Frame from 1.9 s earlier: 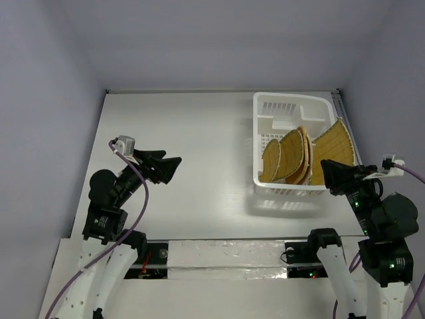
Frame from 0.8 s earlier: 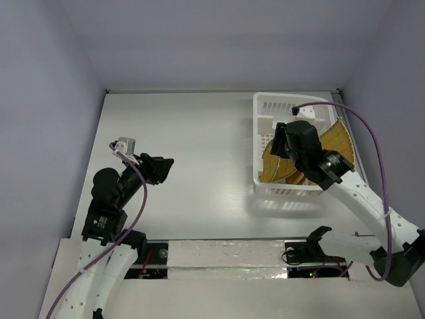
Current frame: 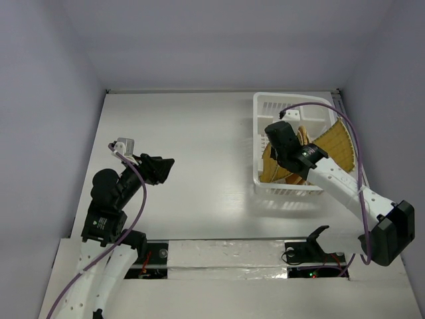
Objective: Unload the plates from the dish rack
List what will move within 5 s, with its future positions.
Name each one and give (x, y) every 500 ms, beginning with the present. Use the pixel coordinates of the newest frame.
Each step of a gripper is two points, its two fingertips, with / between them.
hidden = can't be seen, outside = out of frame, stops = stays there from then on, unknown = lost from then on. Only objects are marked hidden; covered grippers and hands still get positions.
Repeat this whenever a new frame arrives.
small round bamboo plate: (271, 161) (271, 161) (282, 144) (232, 142) (198, 152) (188, 160) stops
left gripper: (162, 158)/(175, 160) (161, 158)/(173, 160) (160, 158)/(173, 160) (158, 152)/(175, 153) (159, 145)/(176, 146) (159, 145)/(177, 147) (167, 158)/(175, 159) (158, 159)/(166, 160) stops
right gripper: (272, 158)/(279, 158) (274, 158)/(278, 159) (287, 143)/(290, 144) (242, 131)/(246, 136) (211, 138)/(214, 144) (203, 151)/(205, 155) (210, 152)/(213, 158) (246, 135)/(248, 147) (282, 177)/(290, 179) (278, 170)/(288, 175) (278, 169)/(287, 173)

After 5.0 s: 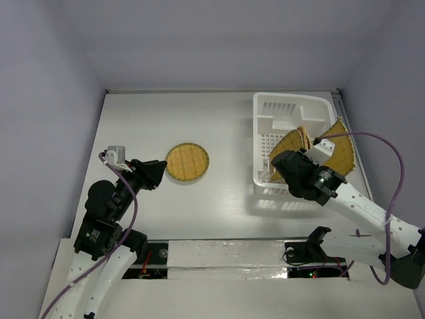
scoop-shaped bamboo plate: (287, 156) (287, 155) (285, 151) (286, 145) (277, 130) (224, 120) (185, 138) (182, 153) (183, 158) stops
right gripper: (278, 169)/(287, 173) (275, 172)/(282, 173) (277, 167)/(281, 168) (280, 161)/(283, 163) (281, 144)/(282, 151) (243, 126)/(246, 134) (204, 141)/(208, 145) (199, 155)/(202, 159) (199, 161)/(202, 164) (195, 160)/(204, 168) (197, 160)/(210, 170)

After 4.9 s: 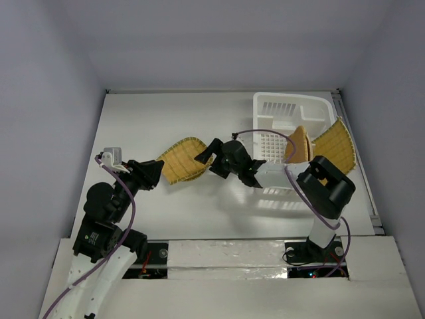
rounded square orange woven plate: (297, 156) (297, 156) (297, 156) (297, 155) (296, 154) (294, 153) (297, 145) (286, 124) (220, 135) (185, 147) (181, 152)
fan-shaped orange woven plate: (303, 156) (303, 156) (303, 156) (303, 156) (302, 155) (300, 153) (302, 151) (301, 148) stops
right gripper: (195, 158)/(209, 169) (205, 167)/(213, 173) (270, 162)/(280, 170) (294, 161)/(303, 166) (293, 158)/(300, 162) (294, 155)/(298, 157) (297, 148)/(301, 150) (298, 127)/(300, 138) (235, 132)/(239, 140) (198, 142)/(204, 146) (194, 148)/(200, 152)

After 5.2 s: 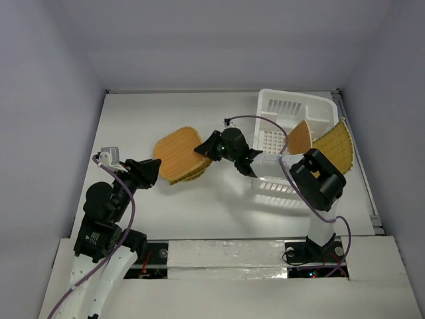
fan-shaped orange woven plate: (300, 148) (300, 148) (300, 148) (300, 148) (300, 148) (302, 146) (307, 142) (270, 108) (185, 137) (180, 148) (181, 152)
right gripper: (194, 150)/(200, 154) (193, 152)/(209, 160) (205, 147)/(220, 155) (262, 141)/(275, 149) (287, 144)/(297, 149) (294, 142)/(300, 144) (301, 136)/(305, 138) (284, 119)/(284, 132) (201, 141)/(206, 146) (193, 152)/(199, 155) (190, 155)/(203, 161)

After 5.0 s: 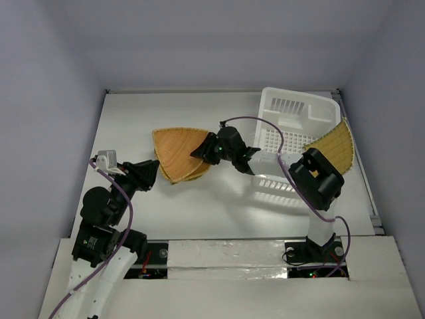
square yellow bamboo plate: (331, 154) (331, 154) (331, 154) (331, 154) (331, 154) (331, 154) (327, 151) (342, 142) (318, 99) (215, 118) (181, 132)
right gripper: (190, 155)/(203, 161) (190, 156)/(207, 158) (205, 160)/(217, 160) (270, 135)/(279, 140) (324, 138)/(335, 145) (334, 147)/(346, 155) (339, 149)/(344, 153) (352, 140)/(356, 145) (337, 103)/(342, 118) (237, 113)/(244, 120) (203, 125)/(209, 129)

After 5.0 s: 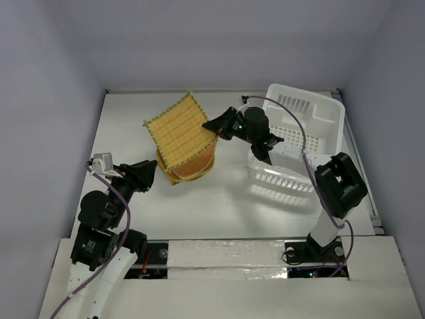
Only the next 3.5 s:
square yellow bamboo plate: (181, 132) (182, 140) (187, 144) (190, 145) stops
left gripper: (149, 160)/(157, 161) (149, 160)/(157, 161) (149, 160)/(157, 161) (149, 160)/(157, 161) (149, 160)/(157, 161) (149, 160)/(157, 161) (143, 161)/(161, 162) (121, 156)/(144, 156)
right gripper: (203, 125)/(209, 129) (203, 135)/(209, 139) (203, 140)/(218, 148) (200, 141)/(216, 148) (198, 154)/(209, 154) (204, 150)/(215, 150) (250, 126)/(254, 142) (316, 137)/(323, 170)

